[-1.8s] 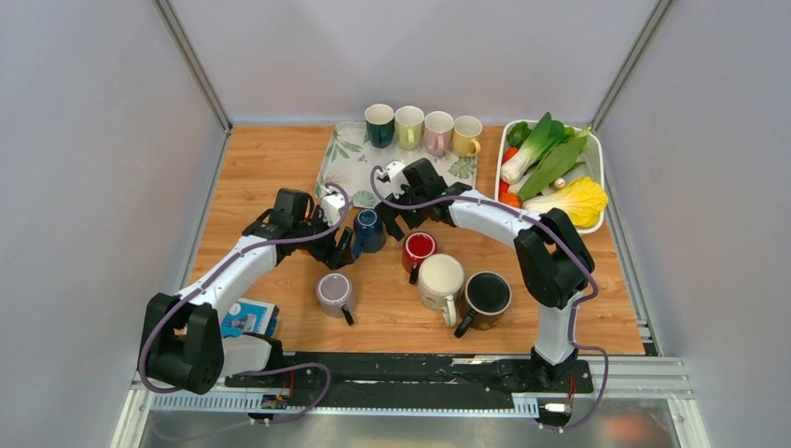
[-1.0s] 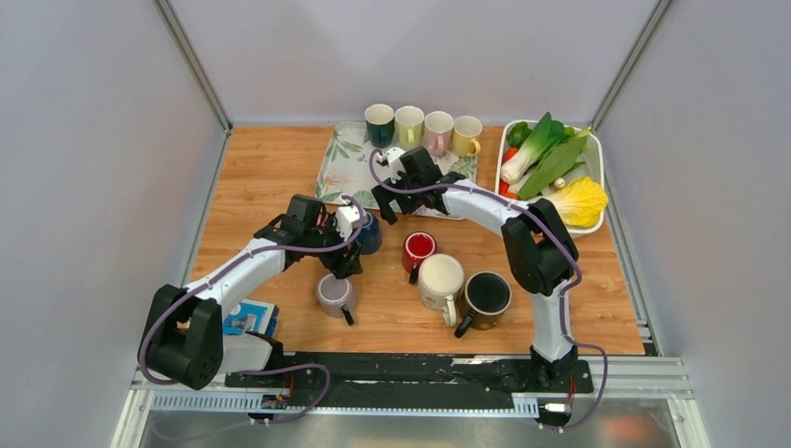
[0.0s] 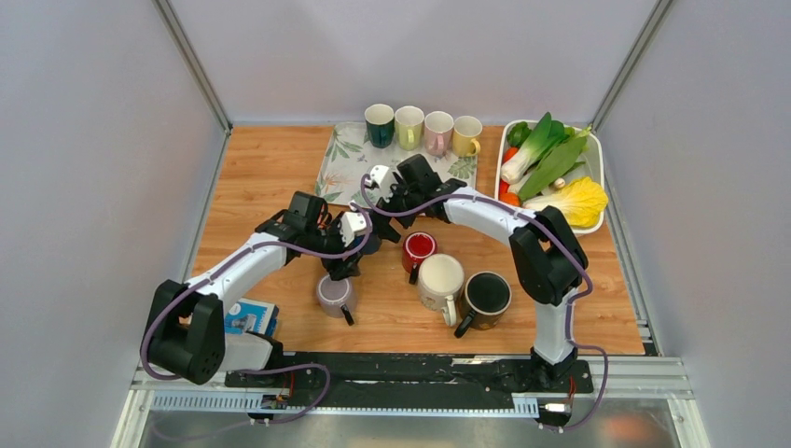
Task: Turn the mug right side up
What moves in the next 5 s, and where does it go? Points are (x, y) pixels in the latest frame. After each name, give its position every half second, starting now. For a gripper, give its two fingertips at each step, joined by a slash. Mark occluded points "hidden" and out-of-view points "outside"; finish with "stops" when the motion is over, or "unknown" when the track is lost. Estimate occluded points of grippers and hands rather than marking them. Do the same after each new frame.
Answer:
robot's left gripper: (352, 250)/(360, 274) (362, 257)/(366, 282) (337, 231)/(356, 254) (350, 246)/(367, 263) (373, 246)/(387, 263) (347, 234)/(364, 254) (320, 215)/(342, 228) (319, 214)/(340, 227) (323, 217)/(343, 229) stops
robot's right gripper: (381, 236)/(395, 209) (378, 227)/(395, 204) (382, 224)/(400, 202) (383, 224)/(401, 202) (387, 223)/(406, 201) (389, 228)/(406, 203) (374, 247)/(392, 220) (381, 239)/(400, 214) (381, 245)/(393, 222) (384, 249)/(395, 229) (387, 240)/(393, 230)

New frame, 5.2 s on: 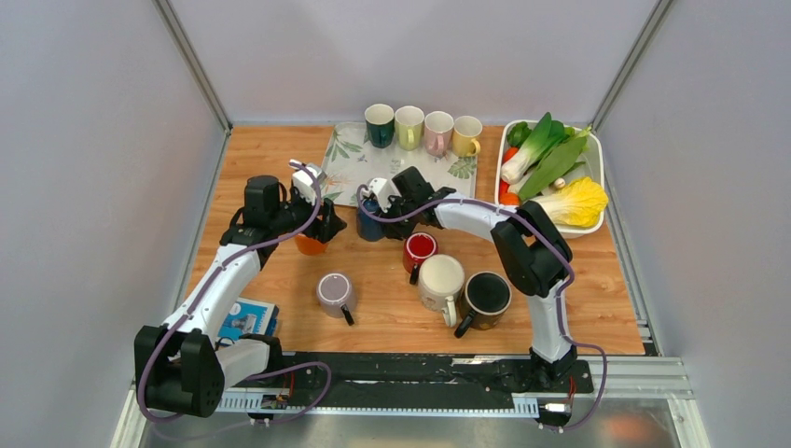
blue mug: (371, 220) (380, 204) (393, 183) (393, 176) (388, 187) (387, 188) (367, 195) (356, 224) stops
robot's left gripper: (326, 210)/(345, 223) (327, 199)/(345, 221) (350, 198)/(359, 225) (358, 180)/(364, 198) (369, 185)/(372, 195) (377, 184)/(377, 184) (353, 188)/(353, 189) (349, 217)/(349, 217) (350, 222)/(350, 223) (352, 221)/(352, 221) (337, 204)/(350, 212)
robot's right gripper: (389, 235)/(390, 232) (398, 229)/(400, 226) (404, 206)/(405, 204) (402, 198)/(401, 198) (398, 212)/(397, 213) (397, 212)/(394, 213) (406, 174)/(419, 152) (416, 209)/(418, 177) (386, 239)/(379, 213) (380, 232)/(377, 222) (382, 231)/(381, 226)

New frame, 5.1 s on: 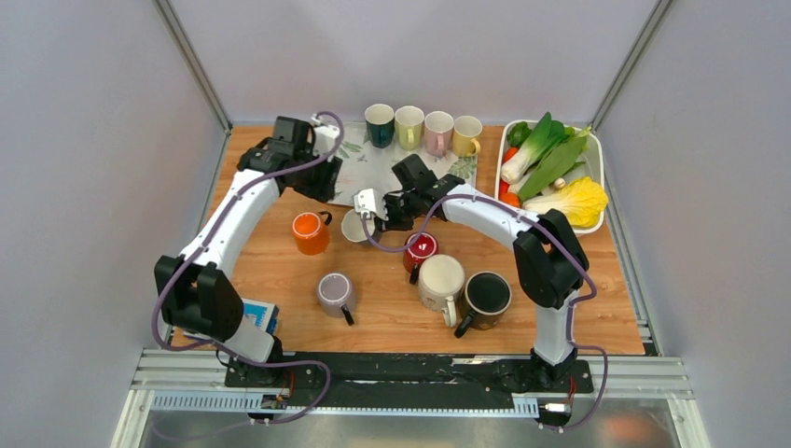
blue mug: (360, 225) (341, 164) (347, 146) (340, 140) (339, 140) (339, 140) (344, 138) (347, 136) stops
robot's left gripper: (317, 188)/(333, 195) (277, 155)/(299, 161) (264, 185)/(284, 192) (270, 200)/(288, 206) (297, 171)/(313, 171) (320, 138)/(332, 136) (331, 136)/(340, 134) (333, 132)/(343, 128) (332, 138)/(346, 134) (339, 146)/(349, 143) (348, 148)/(357, 145)
robot's right gripper: (381, 230)/(381, 225) (356, 176)/(358, 173) (357, 165)/(360, 163) (347, 157)/(364, 151) (373, 167)/(396, 158) (420, 164)/(445, 144) (421, 171)/(446, 151) (422, 175)/(446, 155) (422, 178)/(446, 158) (423, 184)/(447, 165) (425, 188)/(449, 169)

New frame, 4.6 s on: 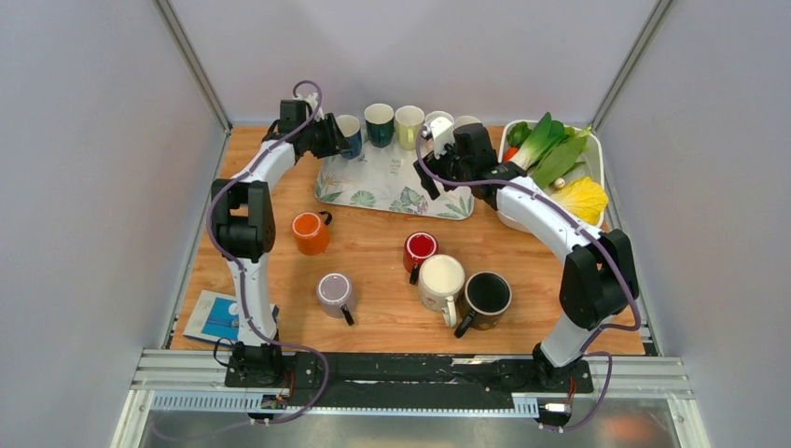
red mug: (419, 252) (419, 252) (419, 252) (419, 252) (419, 252) (417, 252) (402, 242) (393, 231) (391, 230) (391, 229) (397, 226)
robot's left gripper: (343, 150)/(353, 147) (349, 142)/(358, 139) (350, 138)/(361, 134) (338, 134)/(353, 131) (320, 135)/(339, 137) (319, 195)/(330, 210) (324, 221)/(335, 236) (338, 219)/(350, 230) (337, 206)/(352, 211) (325, 202)/(341, 206) (327, 203)/(343, 206)
robot's right gripper: (423, 185)/(447, 165) (425, 190)/(450, 170) (427, 190)/(451, 170) (427, 193)/(451, 172) (436, 222)/(455, 192) (438, 254)/(447, 222) (412, 255)/(418, 227) (417, 239)/(429, 210) (394, 239)/(412, 216) (381, 235)/(405, 213) (405, 239)/(425, 215)

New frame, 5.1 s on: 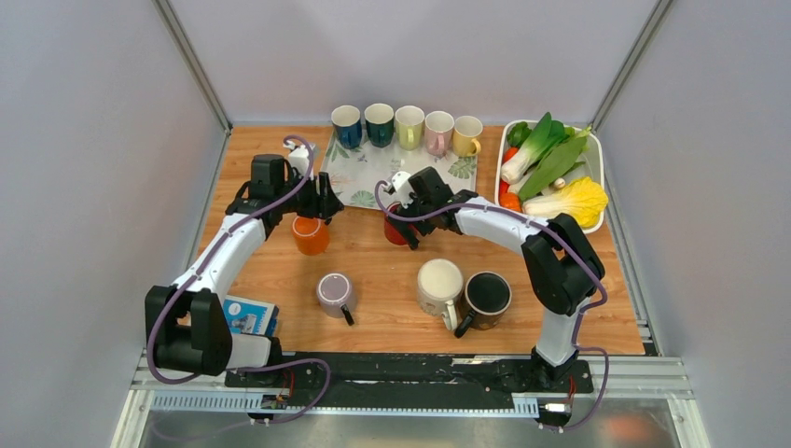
red mug: (398, 225) (397, 226) (395, 225) (393, 218) (396, 193) (395, 182) (390, 184) (374, 195) (369, 215) stops
robot's left gripper: (327, 203)/(343, 206) (328, 203)/(344, 206) (328, 201)/(344, 205) (329, 195)/(344, 208) (352, 187)/(360, 208) (371, 170)/(376, 182) (377, 171)/(377, 171) (360, 181)/(360, 181) (352, 215)/(352, 215) (358, 219)/(358, 219) (359, 218)/(359, 218)
robot's right gripper: (405, 239)/(425, 215) (402, 241)/(416, 224) (410, 246)/(417, 239) (412, 232)/(414, 229) (410, 204)/(410, 204) (402, 209)/(402, 209) (402, 206)/(400, 205) (408, 174)/(416, 159) (433, 179)/(446, 147) (408, 238)/(404, 208) (393, 224)/(392, 219)

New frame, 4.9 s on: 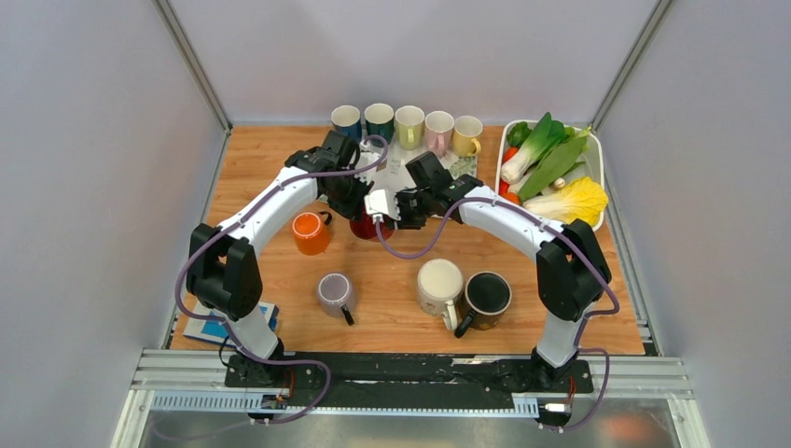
red mug: (370, 222) (360, 195) (351, 169) (354, 172) (347, 170) stops
orange mug: (311, 233) (311, 233) (311, 233) (311, 233) (311, 233) (311, 233) (311, 233) (311, 233) (313, 232) (323, 229) (345, 229)
robot's left gripper: (360, 219)/(360, 219) (342, 197)/(357, 204) (280, 162)/(301, 165) (280, 178)/(300, 182) (282, 188)/(301, 191) (288, 188)/(306, 191) (287, 187)/(305, 190) (286, 209)/(305, 215) (273, 230)/(295, 228) (297, 225)/(312, 220) (330, 225)/(342, 224)
robot's right gripper: (394, 227)/(392, 216) (393, 226)/(393, 222) (368, 185)/(370, 182) (367, 191)/(370, 189) (348, 188)/(363, 179) (355, 196)/(369, 188) (343, 207)/(354, 198) (353, 217)/(370, 200) (358, 231)/(364, 207) (366, 244)/(370, 219) (371, 248)/(372, 222)

